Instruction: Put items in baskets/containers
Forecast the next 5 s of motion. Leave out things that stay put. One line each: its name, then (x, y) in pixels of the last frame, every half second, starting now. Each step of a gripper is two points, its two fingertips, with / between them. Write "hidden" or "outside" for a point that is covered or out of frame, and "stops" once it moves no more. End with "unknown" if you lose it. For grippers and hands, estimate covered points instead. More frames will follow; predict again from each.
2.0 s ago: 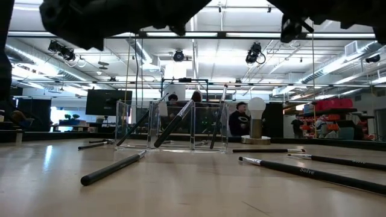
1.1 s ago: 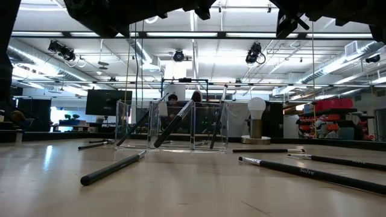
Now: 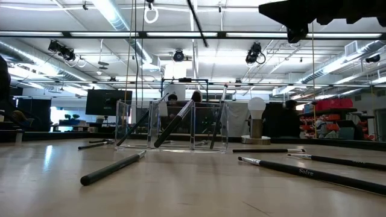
black makeup brush: (192, 8) (161, 40) (136, 67) (139, 97) (143, 109) (147, 115) stops
slim black makeup brush: (104, 141) (104, 141) (104, 141) (104, 141) (104, 141) (104, 141) (104, 141) (104, 141) (101, 141) (98, 141) (96, 140)
robot's left gripper: outside (144, 22)/(143, 22) (151, 41)/(150, 40) (158, 74)/(157, 73) (165, 86)/(164, 84) (168, 76)/(168, 71) (135, 61)/(137, 59) (112, 103)/(117, 106) (99, 130)/(113, 131) (92, 139)/(103, 140) (95, 143)/(98, 143)
robot's right gripper: outside/(260, 10) (262, 1)/(255, 15) (261, 1)/(254, 15) outside/(254, 14) (261, 2)/(254, 16) (260, 3)/(253, 18) (260, 7)/(253, 21) (255, 20)/(249, 32) (248, 26)/(244, 38) stops

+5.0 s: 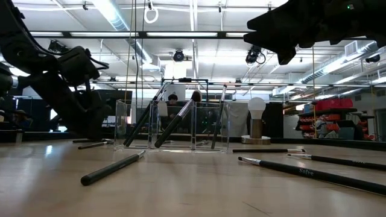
slim black makeup brush: (96, 140) (96, 141) (98, 142) (100, 142) (100, 142) (100, 142) (100, 142) (100, 142) (100, 142) (101, 142) (117, 111)
robot's left gripper: (95, 143)/(98, 143) (106, 142)/(106, 141) (117, 133)/(118, 133) (113, 132)/(119, 131) (110, 135)/(116, 135) (106, 144)/(112, 144) (115, 136)/(120, 136) (123, 135)/(127, 134) (120, 143)/(122, 144) (120, 149)/(121, 149) (123, 143)/(123, 143)

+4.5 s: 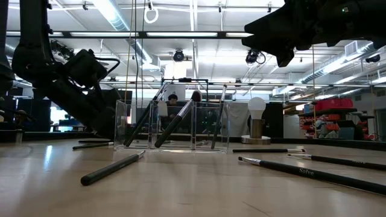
slim black makeup brush: (101, 142) (117, 111) (133, 81) (147, 51) (150, 23) (153, 17) (154, 16) (153, 18) (153, 19) (152, 19) (176, 19)
robot's left gripper: (120, 149)/(121, 149) (123, 143)/(123, 143) (141, 104)/(141, 104) (166, 38)/(166, 38) (167, 5)/(166, 4) (171, 5)/(170, 3) (172, 3)/(171, 1) (171, 6)/(170, 5) (170, 2)/(170, 0) (170, 1)/outside (172, 3)/outside
robot's right gripper: (245, 30)/(242, 42) (245, 30)/(242, 42) (243, 32)/(241, 44) (213, 29)/(215, 41) (183, 6)/(188, 16) outside/(184, 1) outside outside outside outside (192, 1)/(192, 1)

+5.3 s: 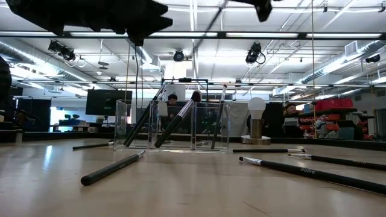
slim black makeup brush: (215, 19) (220, 63) (211, 94) (209, 110) (210, 115) stops
slim black makeup brush: (96, 145) (96, 145) (96, 145) (96, 145) (96, 145) (96, 145) (96, 145) (96, 145) (95, 145) (91, 145) (84, 144)
robot's left gripper: (172, 21)/(167, 9) (141, 51)/(137, 47) (124, 63)/(121, 59) (126, 62)/(123, 58) (126, 61)/(123, 58) (104, 83)/(105, 81) (77, 125)/(82, 120) (93, 125)/(98, 119) (100, 144)/(106, 144) (94, 153)/(98, 154) (91, 155)/(92, 155)
robot's right gripper: outside (226, 34)/(226, 34) (212, 67)/(212, 67) (212, 76)/(212, 77) (209, 78)/(211, 83) (217, 30)/(218, 41) (249, 69)/(252, 73) (260, 95)/(264, 99) (256, 90)/(259, 94) stops

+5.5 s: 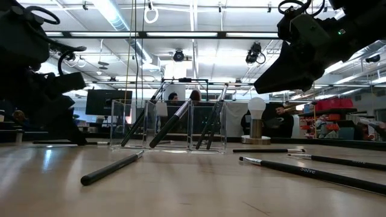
slim black makeup brush: (71, 143) (79, 132) (116, 55) (168, 30) (182, 36) (186, 34) (198, 41) (184, 64) (169, 86) (163, 100) (164, 109)
clear acrylic organizer: (168, 127) (168, 127) (168, 127) (168, 127) (168, 127) (168, 127) (168, 127) (168, 127) (164, 127) (160, 127) (160, 127)
robot's left gripper: (83, 144)/(83, 144) (91, 131)/(91, 131) (131, 60)/(131, 60) (171, 29)/(171, 29) (186, 32)/(186, 31) (186, 31)/(186, 30) (167, 24)/(170, 20) (123, 55)/(125, 53) (115, 64)/(118, 63) stops
robot's right gripper: (255, 86)/(257, 91) (254, 85)/(256, 89) (236, 23)/(236, 33) (214, 30)/(216, 40) (190, 15)/(196, 29) (193, 24)/(193, 25) (205, 18)/(205, 19) (188, 41)/(188, 42) (169, 59)/(170, 60) (168, 72)/(169, 73) (164, 89)/(166, 91)

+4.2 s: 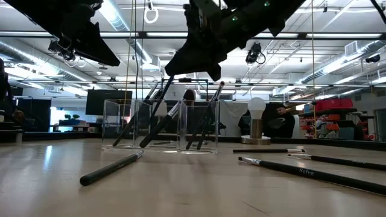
slim black makeup brush: (163, 95) (164, 104) (165, 113) (165, 119) stops
robot's left gripper: (115, 64)/(118, 63) (115, 64)/(119, 63) (116, 64)/(119, 62) (116, 64)/(119, 62) (116, 63)/(119, 62) (120, 74)/(126, 73) (146, 95)/(153, 92) (160, 130)/(169, 129) (161, 142)/(170, 143) (156, 146)/(161, 150) (148, 146)/(148, 146)
robot's right gripper: (168, 70)/(169, 71) (168, 80)/(168, 81) (164, 89)/(167, 93) (166, 66)/(170, 73) (220, 47)/(222, 49) (281, 101)/(283, 102) (274, 97)/(276, 101) (272, 92)/(274, 97) stops

